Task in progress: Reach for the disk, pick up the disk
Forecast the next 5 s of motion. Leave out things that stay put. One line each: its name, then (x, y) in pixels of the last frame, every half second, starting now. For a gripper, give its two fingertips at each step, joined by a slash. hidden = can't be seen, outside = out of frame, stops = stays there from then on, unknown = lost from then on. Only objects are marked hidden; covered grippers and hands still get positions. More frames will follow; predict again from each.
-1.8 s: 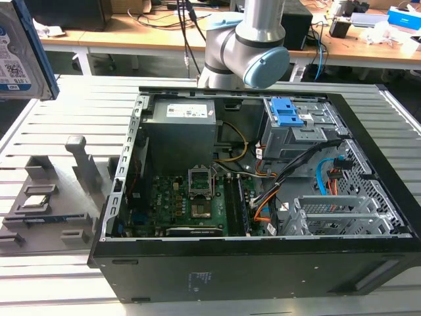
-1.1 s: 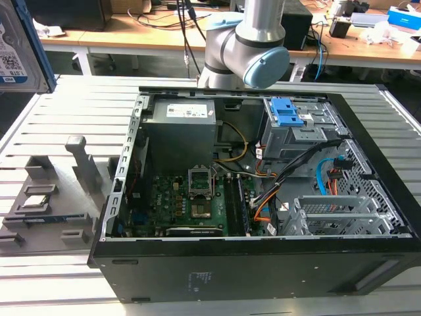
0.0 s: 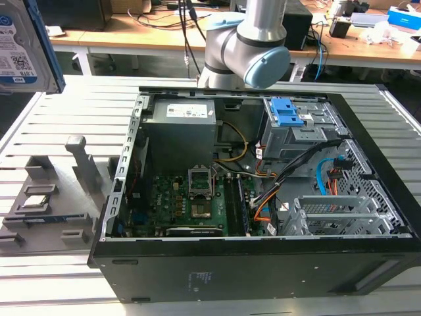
hard disk in blue caddy: (15, 43) (29, 43) (44, 44) (59, 44) (75, 44) (91, 44) (106, 44) (121, 44) (136, 44) (152, 45) (169, 45)
gripper: outside outside (9, 10)/outside (27, 11)/(18, 18) (49, 11)/(41, 18) (67, 12)/(61, 19) (82, 12)/(77, 19) (100, 13)/(95, 20) (113, 13)/(109, 20) (132, 14)/(129, 21) (153, 14)/(151, 21)

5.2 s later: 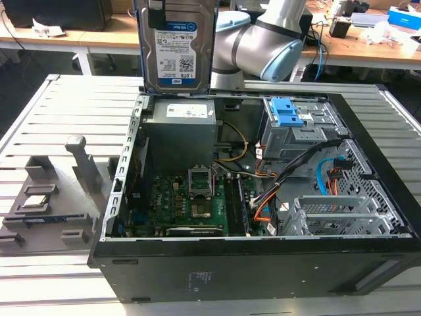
hard disk in blue caddy: (176, 45) (191, 45) (206, 45) (228, 45) (242, 46) (259, 46) (272, 46) (284, 46) (303, 47) (308, 47) (309, 48)
gripper: (158, 15)/(156, 22) (176, 15)/(175, 22) (191, 16)/(191, 23) (210, 16)/(211, 23) (233, 17)/(235, 24) (250, 18)/(253, 25) (261, 19)/(265, 25) (276, 19)/(281, 26) (294, 20)/(299, 27) (299, 20)/(305, 27) (300, 21)/(305, 28)

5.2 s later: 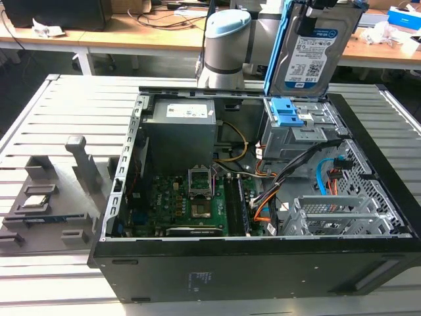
hard disk in blue caddy: (309, 49) (310, 50) (311, 51) (312, 52) (312, 53) (313, 54) (314, 56) (315, 57) (316, 59) (317, 60) (318, 62)
gripper: (300, 22)/(306, 29) (301, 23)/(307, 30) (302, 23)/(308, 30) (302, 24)/(308, 31) (303, 25)/(309, 33) (304, 27)/(310, 34) (305, 28)/(312, 36) (306, 29)/(313, 37) (307, 30)/(314, 38) (308, 32)/(315, 40) (309, 33)/(316, 41)

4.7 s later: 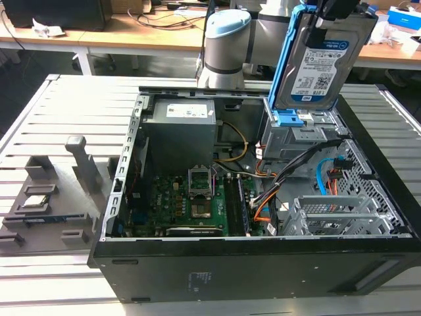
hard disk in blue caddy: (318, 61) (319, 62) (320, 64) (321, 66) (323, 67) (324, 69) (325, 71) (327, 74) (329, 77) (331, 79) (333, 81)
gripper: (309, 32)/(315, 40) (310, 33)/(316, 42) (311, 35)/(318, 44) (312, 36)/(319, 45) (313, 38)/(320, 47) (314, 39)/(322, 48) (316, 41)/(323, 50) (317, 43)/(325, 53) (320, 46)/(327, 56) (321, 48)/(329, 58) (323, 50)/(331, 60)

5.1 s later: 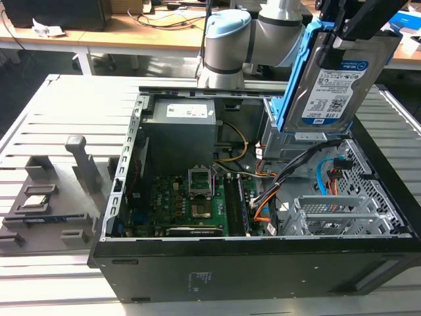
hard disk in blue caddy: (333, 82) (334, 84) (337, 88) (341, 94) (344, 99) (347, 103) (353, 111) (356, 117) (359, 121) (361, 125) (367, 133)
gripper: (323, 51)/(331, 61) (325, 53)/(333, 63) (328, 57)/(337, 68) (331, 61)/(340, 73) (335, 66)/(345, 78) (338, 70)/(348, 83) (343, 76)/(354, 90) (347, 81)/(358, 96) (350, 86)/(362, 101) (353, 90)/(366, 106) (359, 97)/(372, 114)

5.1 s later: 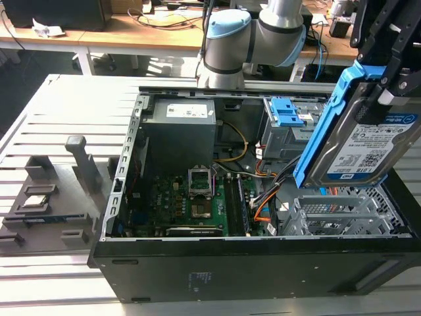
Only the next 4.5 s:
hard disk in blue caddy: (368, 134) (372, 142) (378, 153) (379, 160) (378, 164) (378, 167) (376, 168) (374, 168) stops
gripper: (360, 98)/(373, 115) (365, 105)/(379, 123) (372, 115)/(388, 135) (371, 119)/(386, 139) (371, 129)/(385, 149) (371, 133)/(384, 153) (363, 138)/(375, 157) (358, 135)/(370, 153) (362, 138)/(373, 155) (362, 139)/(373, 156)

